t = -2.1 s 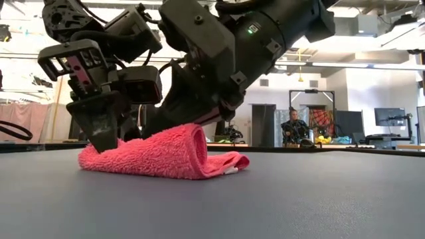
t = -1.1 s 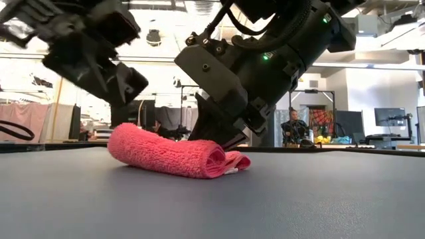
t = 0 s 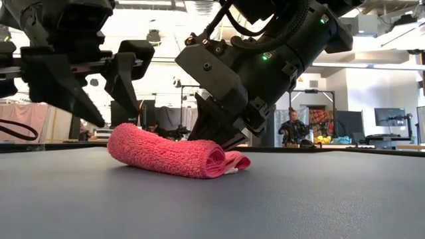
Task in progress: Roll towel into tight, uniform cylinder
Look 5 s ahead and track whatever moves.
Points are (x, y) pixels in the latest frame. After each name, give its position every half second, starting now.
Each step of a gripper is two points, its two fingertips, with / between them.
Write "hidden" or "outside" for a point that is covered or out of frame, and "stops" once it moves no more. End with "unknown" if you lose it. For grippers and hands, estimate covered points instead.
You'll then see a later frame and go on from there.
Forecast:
pink towel: (173, 155) (172, 155) (173, 156) (176, 156) (164, 153) (152, 151) (142, 151) (133, 151) stops
robot's left gripper: (137, 114)/(107, 124) (136, 129)/(98, 146) (146, 153)/(119, 168) (133, 162)/(131, 162) (121, 155)/(120, 155) (107, 156)/(107, 156) (101, 155)/(100, 154) (91, 156)/(86, 153) (71, 149)/(50, 137) (100, 102)/(77, 93) (108, 131)/(82, 134)
robot's right gripper: (178, 188)/(178, 188) (178, 189)/(178, 189) (179, 190)/(180, 190) (178, 190)/(181, 190) (192, 127)/(201, 132) (164, 150)/(173, 141) (159, 170)/(172, 152) (163, 183)/(169, 178) (154, 189)/(157, 189) (154, 188)/(157, 189) (149, 182)/(152, 183)

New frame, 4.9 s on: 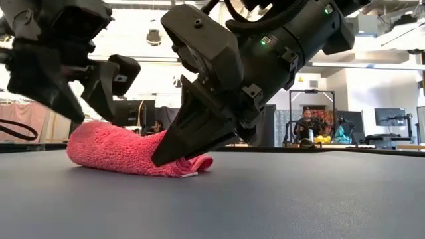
pink towel: (133, 152) (138, 153) (130, 153) (104, 151) (108, 153) (109, 151) (109, 151) (112, 153) (115, 155) (111, 154) (103, 153)
robot's left gripper: (111, 118)/(85, 120) (123, 150)/(107, 156) (80, 163)/(80, 163) (44, 158)/(43, 157) (69, 151)/(57, 142) (78, 117)/(66, 111) (131, 98)/(129, 97) (121, 179)/(121, 179) (117, 182)/(117, 182) (112, 185)/(112, 185) (107, 187)/(107, 187)
robot's right gripper: (149, 182)/(152, 183) (148, 180)/(150, 181) (147, 179)/(150, 181) (147, 181)/(151, 183) (162, 192)/(166, 194) (163, 193)/(166, 194) (158, 189)/(162, 191) (155, 187)/(162, 190) (178, 166)/(196, 174) (153, 132)/(161, 129) (151, 183)/(159, 160)

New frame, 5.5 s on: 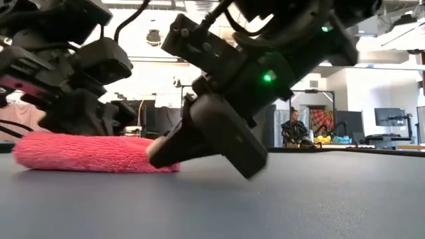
pink towel: (95, 153) (89, 150) (79, 150) (76, 156) (74, 155) (71, 154) (62, 153) (52, 151) (35, 148) (40, 149) (29, 149)
robot's left gripper: (96, 175)/(96, 175) (98, 140)/(98, 140) (91, 106)/(91, 106) (59, 168)/(39, 168) (34, 178)/(17, 177) (40, 174)/(27, 171) (37, 168)/(28, 162) (65, 127)/(57, 121) (12, 175)/outside (61, 106)/(53, 97) (101, 136)/(97, 135)
robot's right gripper: (153, 188)/(154, 184) (139, 191)/(140, 190) (132, 189)/(134, 189) (132, 187)/(134, 187) (143, 181)/(145, 182) (156, 125)/(164, 136) (100, 136)/(112, 142) (121, 164)/(127, 165) (130, 145)/(133, 145) (151, 123)/(153, 125) (165, 125)/(168, 126)

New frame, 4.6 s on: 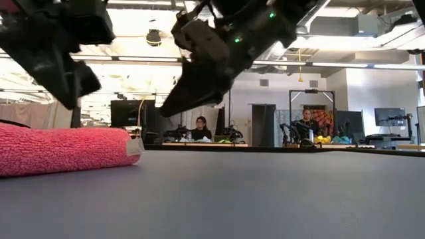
pink towel: (41, 149) (26, 149) (11, 149) (2, 149) stops
robot's left gripper: (72, 105)/(64, 96) (93, 148)/(90, 147) (61, 158)/(61, 158) outside (37, 119)/(37, 119) (31, 144)/(31, 144) (51, 106)/(51, 106) (122, 35)/(122, 35) (106, 41)/(106, 41) (99, 62)/(99, 62) (102, 67)/(102, 67)
robot's right gripper: (156, 122)/(158, 123) (165, 125)/(168, 125) (165, 124)/(167, 125) (165, 124)/(167, 125) (165, 124)/(167, 125) (164, 124)/(167, 125) (165, 96)/(167, 98) (203, 17)/(203, 17) (263, 65)/(263, 66) (296, 93)/(296, 94) (300, 95)/(299, 96)

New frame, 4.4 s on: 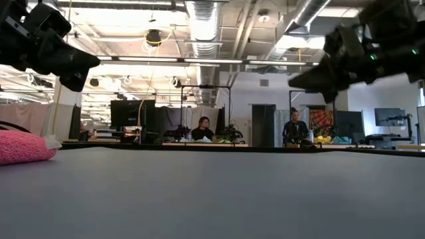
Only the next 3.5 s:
robot's left gripper: (99, 60)/(99, 60) (102, 67)/(102, 67) stops
robot's right gripper: (289, 91)/(289, 92) (300, 94)/(300, 95) (302, 112)/(301, 113) (312, 143)/(312, 143) (320, 158)/(319, 157) stops

